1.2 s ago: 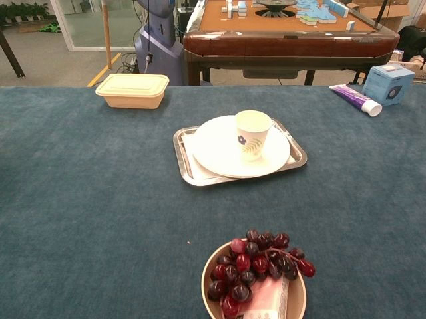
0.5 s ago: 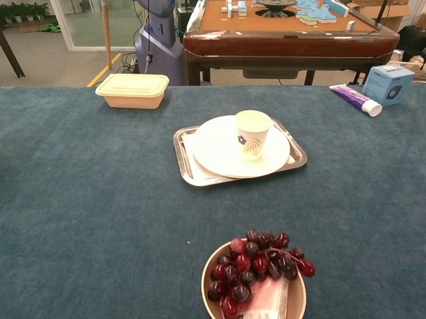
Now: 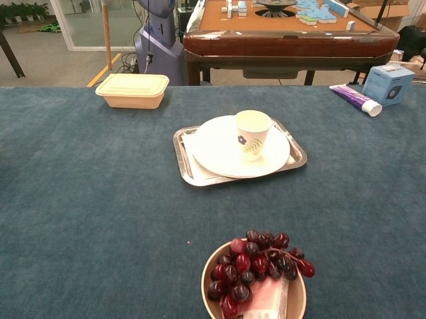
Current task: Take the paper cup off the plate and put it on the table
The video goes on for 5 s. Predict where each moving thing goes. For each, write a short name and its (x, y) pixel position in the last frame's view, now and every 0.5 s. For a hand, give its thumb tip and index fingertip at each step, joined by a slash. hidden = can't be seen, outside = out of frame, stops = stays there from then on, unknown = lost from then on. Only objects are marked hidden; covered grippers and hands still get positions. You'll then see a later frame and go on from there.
white paper cup with blue flower: (252, 135) (252, 135) (252, 135) (252, 135) (252, 135) (252, 135) (252, 135) (253, 137) (258, 130) (293, 136) (333, 155)
five-fingered robot hand: outside (379, 123)/(346, 70) (325, 125)/(295, 79) (295, 135)/(266, 93) (273, 141)/(245, 101) (266, 145)/(238, 108) (261, 147)/(240, 115) (259, 146)/(245, 118) (264, 140)/(250, 112) (302, 148)/(283, 116) (343, 169)/(320, 133)

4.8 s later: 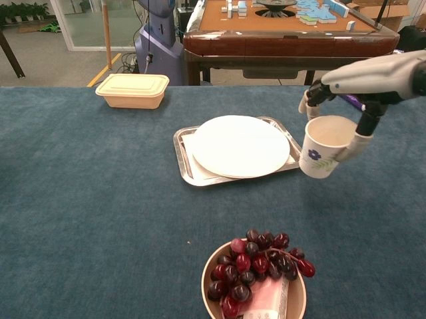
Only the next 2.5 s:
white paper cup with blue flower: (327, 145) (341, 170) (335, 178) stops
five-fingered robot hand: (336, 159)/(314, 124) (352, 184)/(328, 148) (346, 195)/(313, 163) (375, 159)/(322, 106) outside outside

